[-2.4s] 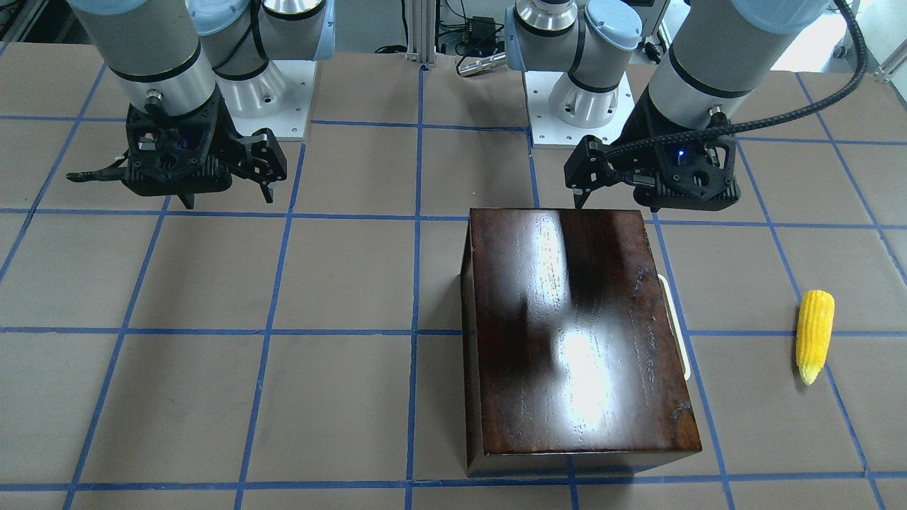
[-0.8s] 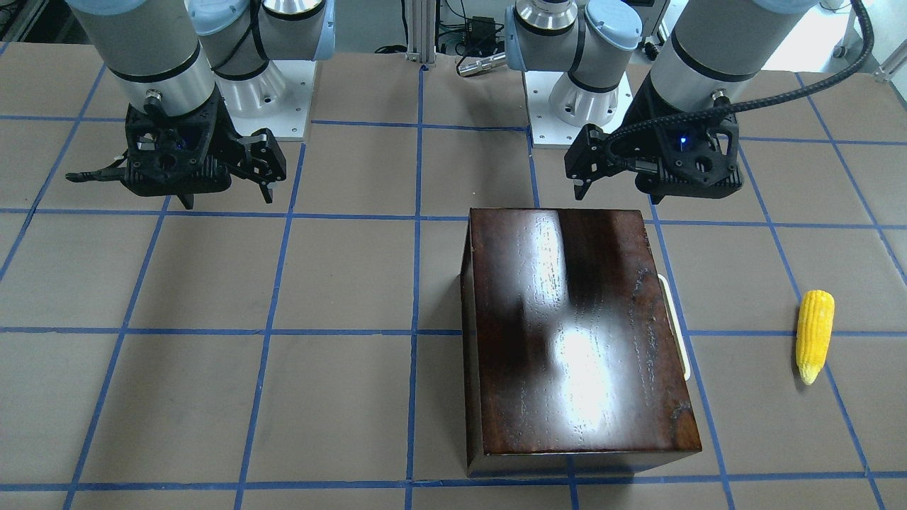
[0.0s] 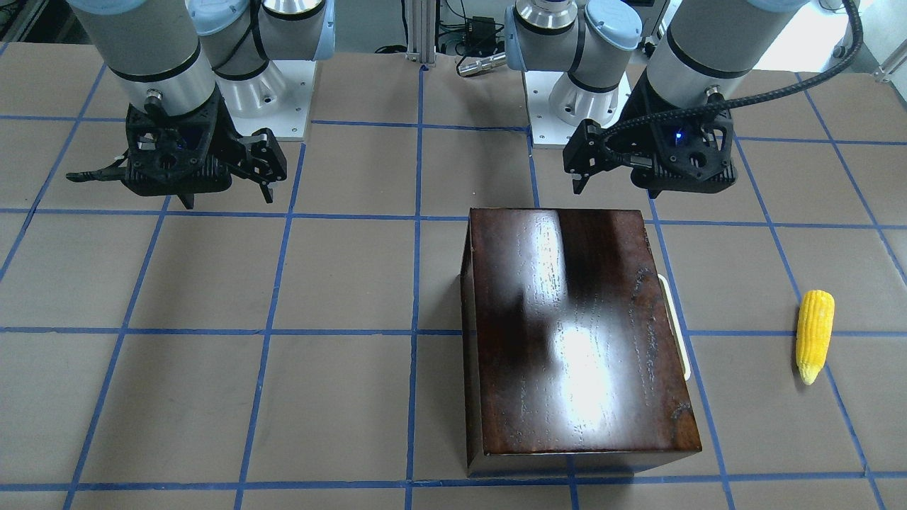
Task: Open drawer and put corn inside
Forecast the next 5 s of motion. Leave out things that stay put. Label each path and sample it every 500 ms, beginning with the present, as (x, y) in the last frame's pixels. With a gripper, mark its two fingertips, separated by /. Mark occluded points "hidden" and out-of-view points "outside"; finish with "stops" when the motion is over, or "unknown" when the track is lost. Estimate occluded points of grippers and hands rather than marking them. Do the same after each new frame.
robot's left gripper: (645, 194)/(577, 190) (647, 196)/(579, 191) (682, 200)/(614, 199) (773, 225)/(708, 227) (798, 255)/(739, 252) (778, 304)/(725, 292) (743, 331)/(697, 317) (726, 341)/(683, 325) (716, 346)/(675, 331) (709, 350)/(670, 335) (706, 353)/(667, 338)

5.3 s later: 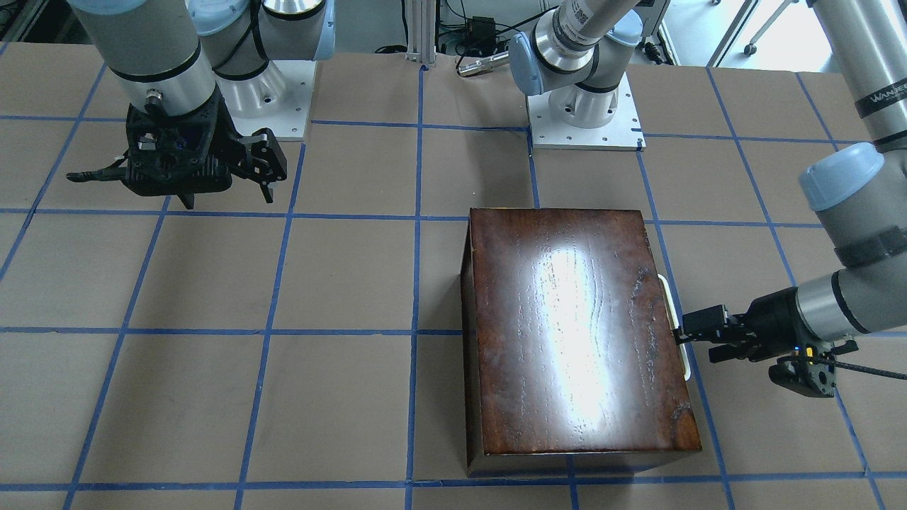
wooden drawer with white handle: (590, 334) (595, 334) (601, 334) (608, 335) (615, 336) (625, 337) (636, 337) (646, 337) (656, 337) (666, 337) (675, 337)
robot's left gripper: (706, 356)/(667, 341) (715, 359)/(674, 344) (723, 359)/(681, 342) (735, 363)/(691, 345) (741, 366)/(695, 347) (751, 368)/(703, 349) (765, 366)/(718, 347) (774, 365)/(727, 346) (785, 366)/(738, 347) (798, 366)/(751, 348) (810, 365)/(762, 346)

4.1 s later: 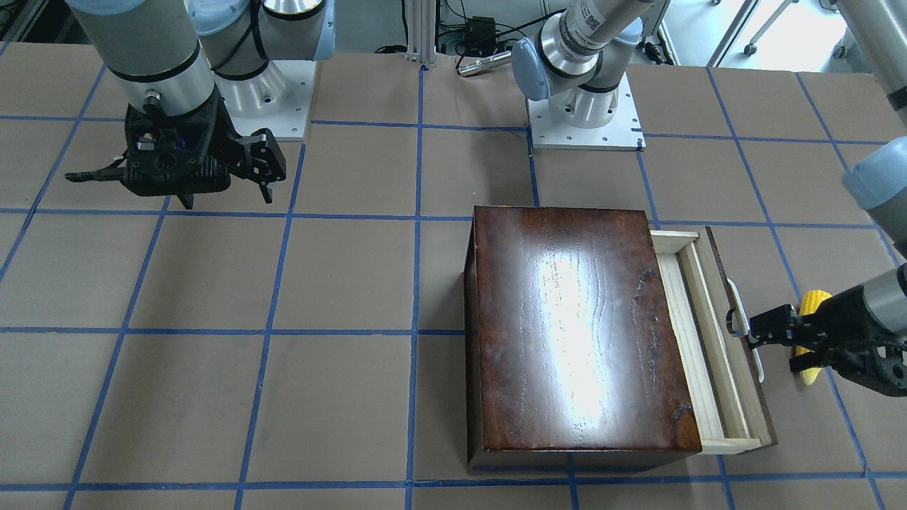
wooden drawer with white handle: (658, 337) (667, 337) (676, 337) stops
robot's left gripper: (787, 366)/(739, 347) (800, 366)/(752, 348) (811, 365)/(763, 345) (819, 354)/(771, 334) (867, 326)/(816, 309) (891, 328)/(839, 303) (877, 339)/(833, 309) (854, 348)/(814, 317) (836, 351)/(800, 320) (827, 347)/(797, 322) (828, 338)/(811, 326)

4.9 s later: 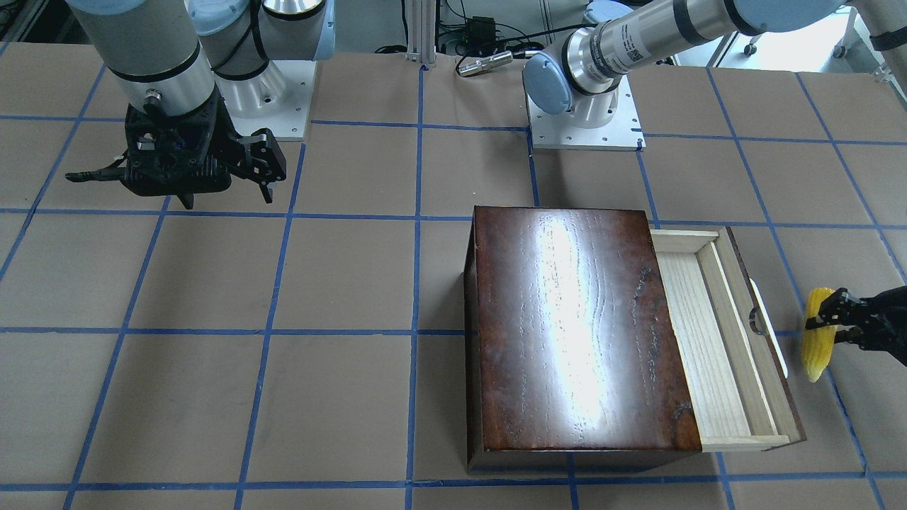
yellow corn cob: (819, 333) (833, 321) (846, 308) (829, 309) (779, 324) (729, 339) (711, 343) (707, 340) (707, 344) stops
robot's left gripper: (824, 339)/(808, 326) (862, 331)/(841, 321) (884, 304)/(866, 299) (820, 310)/(801, 306) (765, 322)/(748, 319) (725, 341)/(710, 339) (710, 340)/(695, 338) (712, 340)/(693, 337) (740, 341)/(686, 333) (750, 330)/(694, 327) (762, 318)/(701, 318)

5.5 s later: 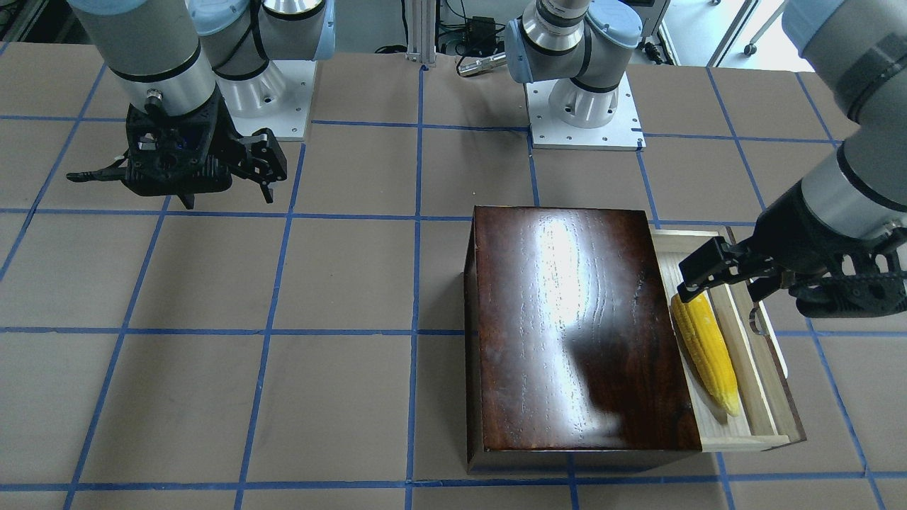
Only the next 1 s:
robot's left gripper: (736, 287)/(670, 288) (689, 257)/(620, 257) (648, 229)/(580, 226)

